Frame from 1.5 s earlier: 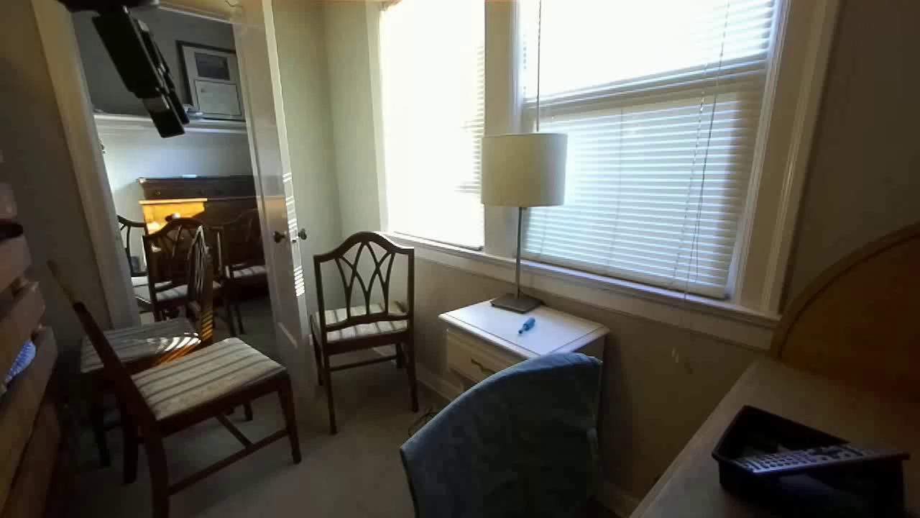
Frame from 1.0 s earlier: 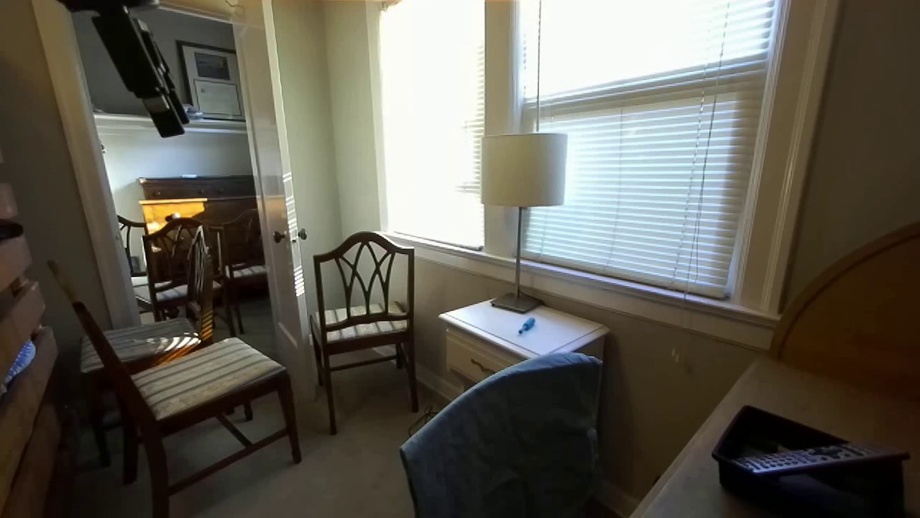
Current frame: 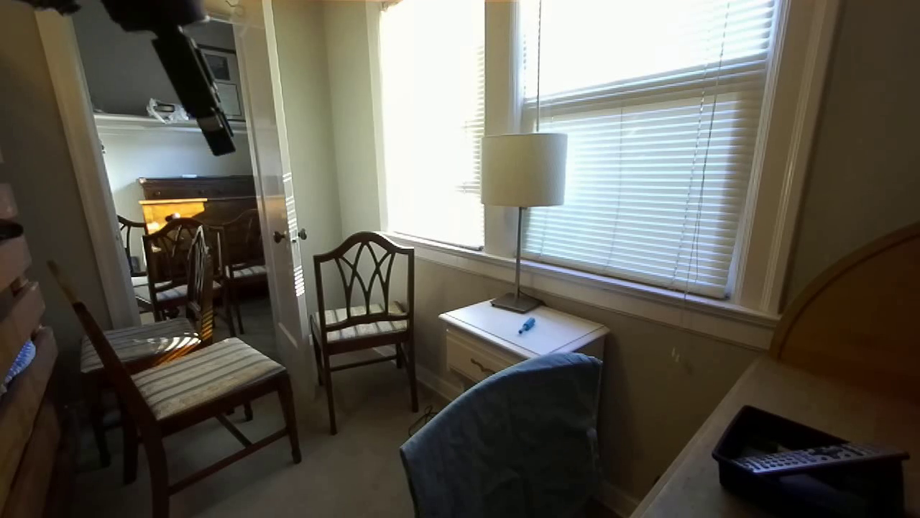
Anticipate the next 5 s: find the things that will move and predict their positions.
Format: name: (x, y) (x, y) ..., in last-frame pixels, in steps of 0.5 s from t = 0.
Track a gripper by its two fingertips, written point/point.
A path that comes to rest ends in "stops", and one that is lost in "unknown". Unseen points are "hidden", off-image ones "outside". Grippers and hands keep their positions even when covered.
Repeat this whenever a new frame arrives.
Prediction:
gripper: (227, 152)/(226, 138) (344, 188)/(320, 175) (392, 202)/(365, 189) (412, 248)/(392, 233) (446, 315)/(423, 298) (453, 338)/(433, 321) (462, 342)/(439, 325) (488, 368)/(456, 351) (484, 375)/(453, 358) (491, 383)/(460, 368) (491, 387)/(460, 372)

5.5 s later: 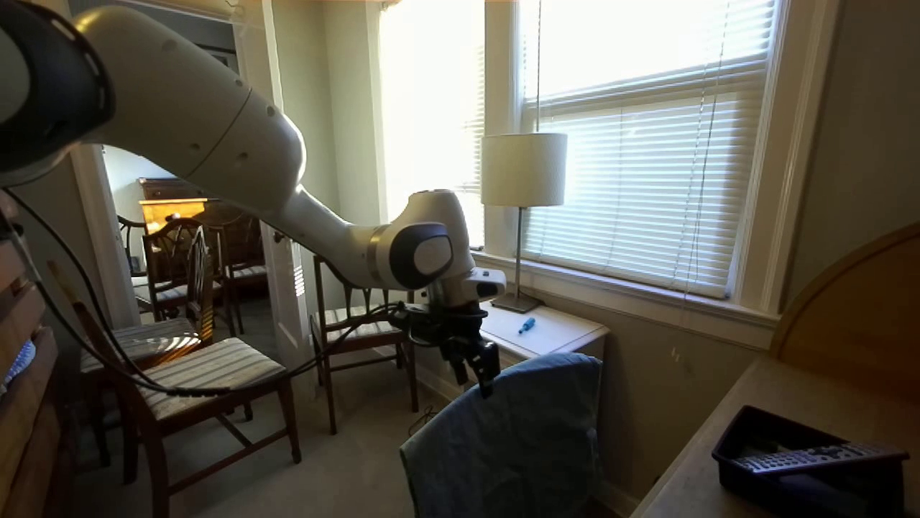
gripper: (487, 395)/(464, 383) (479, 392)/(473, 389) (478, 391)/(473, 389) (486, 372)/(481, 369) (496, 326)/(493, 325) (495, 352)/(475, 345) (492, 388)/(460, 374) (485, 405)/(453, 390) (480, 411)/(454, 398) (472, 409)/(464, 405) (471, 407)/(465, 404)

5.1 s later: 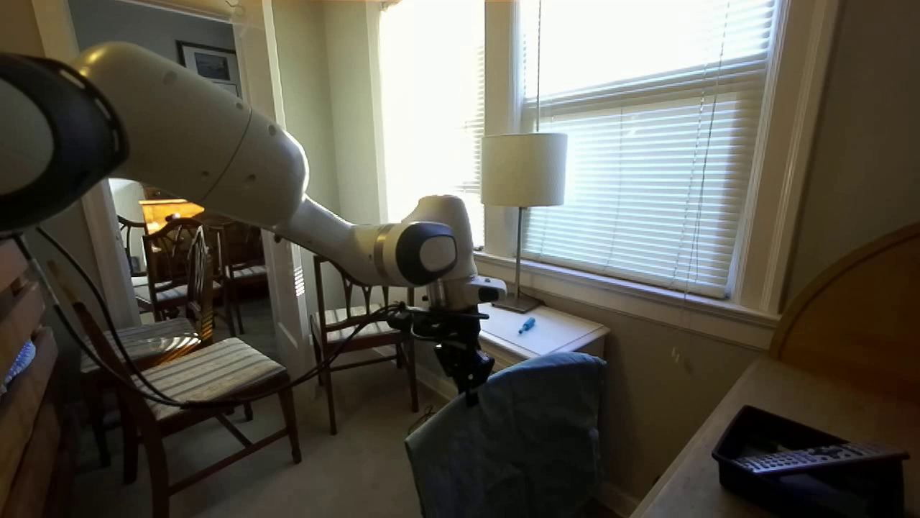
gripper: (473, 403)/(467, 401) (486, 357)/(486, 357) (498, 333)/(493, 332) (500, 358)/(477, 351) (493, 383)/(460, 371) (487, 406)/(453, 392) (486, 414)/(452, 400) (478, 416)/(462, 409) (479, 412)/(465, 407) (476, 408)/(470, 406) (482, 404)/(469, 399)

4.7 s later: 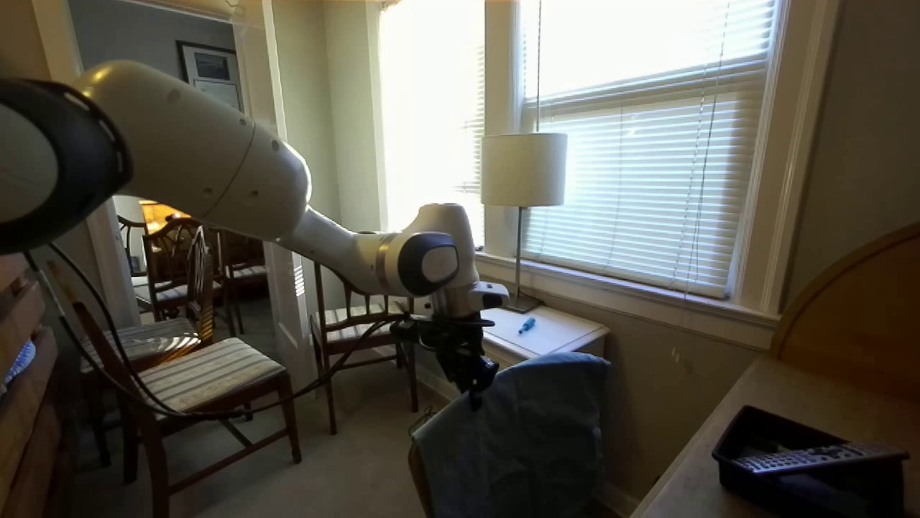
gripper: (476, 408)/(470, 405) (482, 402)/(471, 398) (480, 401)/(473, 399) (480, 401)/(474, 398) (485, 394)/(476, 391) (485, 389)/(480, 387) (485, 389)/(480, 387) (487, 385)/(481, 384) (488, 383)/(483, 381) stops

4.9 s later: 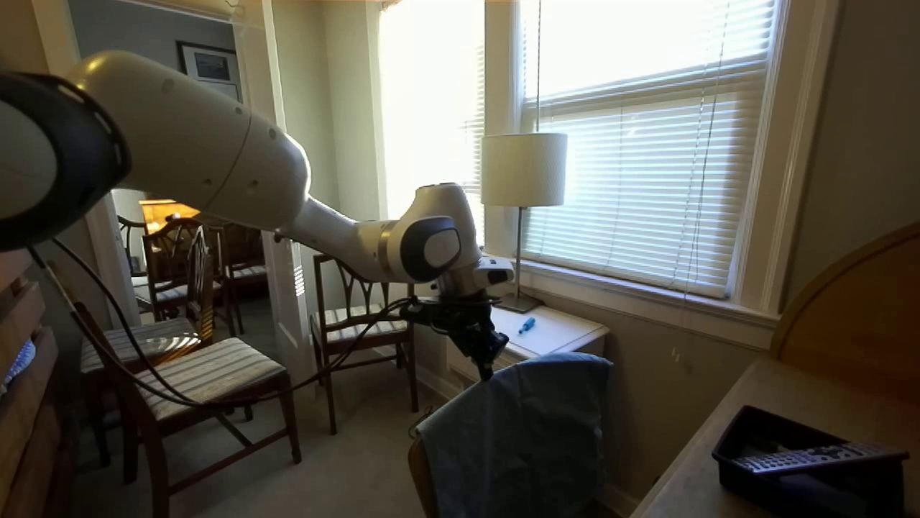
blue cloth: (519, 440) (521, 438) (527, 422) (548, 394) (571, 350) (582, 326) (600, 315) (738, 307) (727, 295) (739, 314) (714, 360)
gripper: (487, 377)/(487, 377) (491, 371)/(491, 371) (513, 332)/(512, 332) (544, 285)/(543, 285) (567, 232)/(567, 232) (574, 200)/(573, 200) (600, 192)/(600, 192) (706, 134)/(705, 134) (767, 79)/(766, 79) (784, 66)/(784, 67) (726, 125)/(726, 125)

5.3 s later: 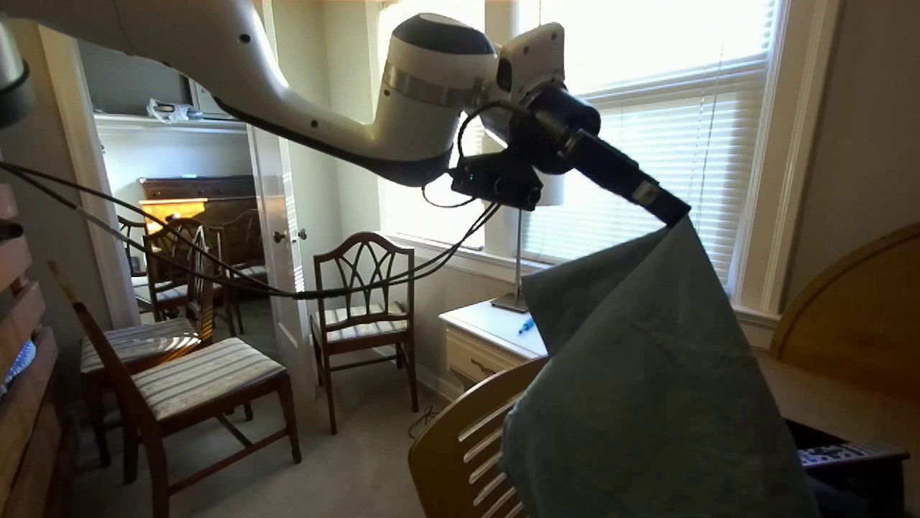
blue cloth: (650, 397) (640, 428) (612, 452) (624, 463) (657, 472) (670, 498) (647, 507) stops
gripper: (682, 210)/(682, 210) (661, 287)/(662, 287) (637, 356)/(638, 356) (636, 356)/(637, 356) (765, 380)/(766, 380) outside outside outside (878, 362)/(819, 327) (871, 361)/(806, 326) (846, 356)/(772, 320)

